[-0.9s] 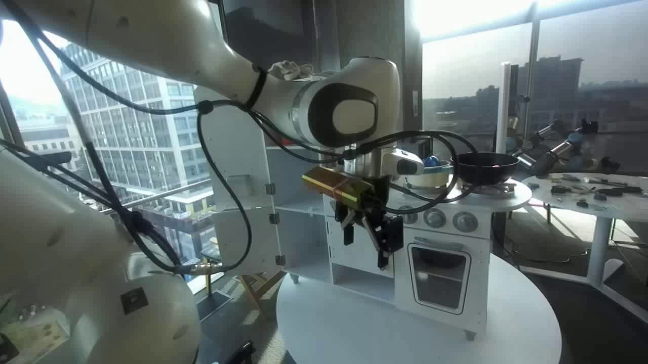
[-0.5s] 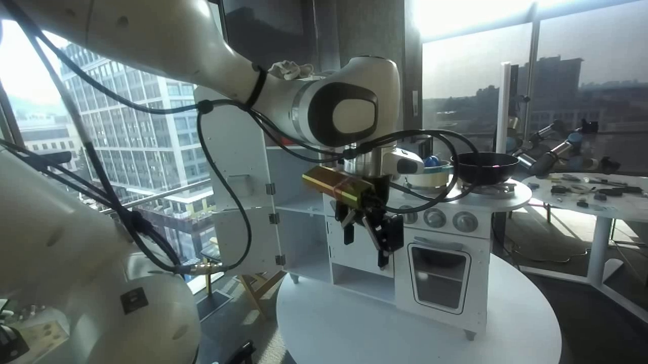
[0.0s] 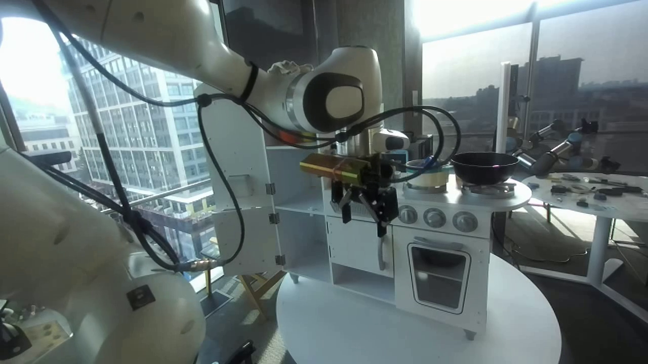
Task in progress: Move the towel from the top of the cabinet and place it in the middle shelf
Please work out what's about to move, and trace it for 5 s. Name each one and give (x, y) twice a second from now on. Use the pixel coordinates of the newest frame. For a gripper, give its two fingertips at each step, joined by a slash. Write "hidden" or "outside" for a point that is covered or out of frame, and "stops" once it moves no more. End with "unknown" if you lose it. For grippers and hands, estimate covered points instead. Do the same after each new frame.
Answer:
cream cloth towel: (301, 73) (301, 73) (301, 73) (301, 73) (301, 73) (301, 73) (301, 73) (301, 73) (295, 71) (297, 59) (308, 44)
gripper: (383, 236)/(350, 224) (374, 142)/(343, 147) (353, 81)/(325, 93) (308, 42)/(286, 59) (307, 48)/(287, 63) (307, 69)/(285, 76) (306, 73)/(283, 77) (305, 78)/(283, 82) (296, 80)/(287, 82) (285, 63)/(281, 64) (306, 20)/(302, 23)

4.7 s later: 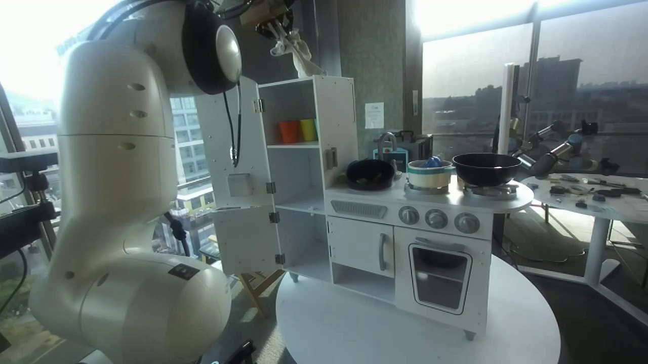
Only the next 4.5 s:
cream cloth towel: (298, 53) (317, 37) (321, 71) (318, 131) (312, 183) (298, 203) (289, 200) (289, 192) (293, 194) (297, 198)
gripper: (290, 42)/(286, 44) (316, 8)/(310, 11) (322, 33)/(316, 37) (319, 106)/(312, 109) (307, 165)/(301, 168) (289, 188)/(285, 192) (281, 185)/(279, 190) (279, 169)/(278, 174) (285, 175)/(284, 180) (294, 178)/(293, 183)

